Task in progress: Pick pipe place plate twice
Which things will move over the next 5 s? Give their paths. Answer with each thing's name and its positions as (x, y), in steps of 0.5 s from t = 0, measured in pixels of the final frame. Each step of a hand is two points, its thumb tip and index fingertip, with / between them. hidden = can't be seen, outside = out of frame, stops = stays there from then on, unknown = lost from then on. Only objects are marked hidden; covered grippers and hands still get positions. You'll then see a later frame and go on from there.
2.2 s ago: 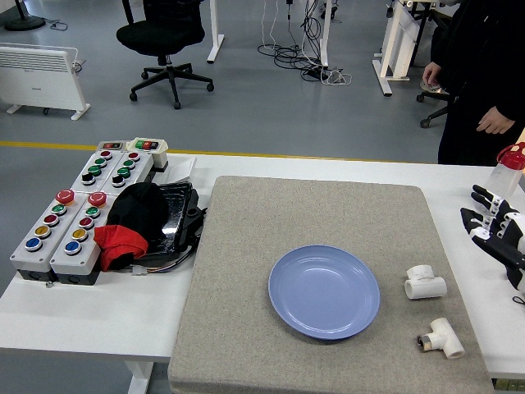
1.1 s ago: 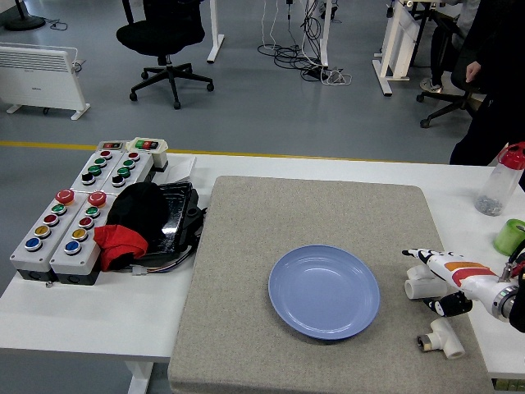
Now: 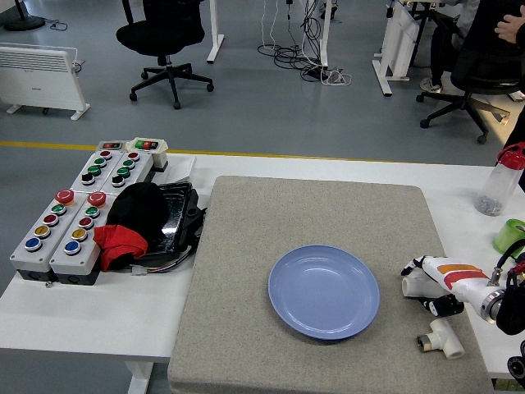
white plastic tee pipe fitting: (422, 282) (404, 258) (345, 272) (309, 289) (306, 295) stops
black and white robot hand: (419, 299)/(402, 274) (401, 273)/(385, 250) (344, 287)/(325, 266) (310, 303)/(285, 274) (317, 299)/(287, 252) (354, 294)/(325, 242) (409, 314)/(378, 260) (428, 342)/(398, 287) (440, 353)/(410, 298) (449, 356)/(421, 311) (447, 350)/(422, 312)

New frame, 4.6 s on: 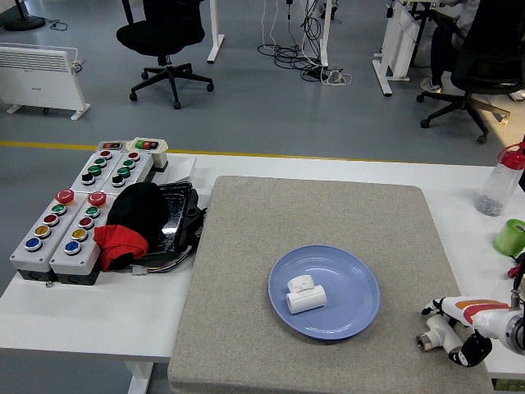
white tee pipe fitting with metal thread: (441, 336) (438, 331) (426, 315) (391, 289) (353, 287) (342, 301) stops
black and white robot hand: (449, 355)/(422, 313) (446, 349)/(421, 312) (435, 333)/(412, 298) (401, 307)/(378, 273) (364, 303)/(339, 271) (354, 311)/(326, 275) (355, 299)/(327, 255) (366, 258)/(353, 211) (429, 210)/(436, 177) (496, 216)/(495, 191) (521, 232)/(508, 207)
human hand on the left: outside outside outside outside outside outside outside outside (519, 29)/(523, 37) (497, 25)/(505, 34) (483, 31)/(495, 41)
human hand on the right: outside outside outside outside outside outside outside outside (516, 28)/(509, 34) (493, 24)/(484, 33) (480, 30)/(467, 42)

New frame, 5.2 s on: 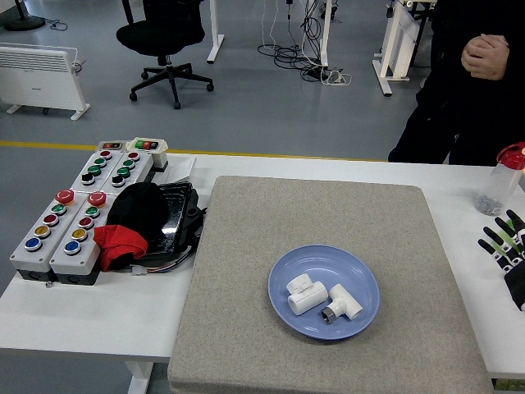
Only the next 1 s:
human hand on the left: (484, 36)/(497, 48) (502, 71)/(509, 85) (398, 231)/(383, 259)
human hand on the right: (482, 35)/(468, 48) (488, 71)/(471, 84) (475, 88)/(461, 103)

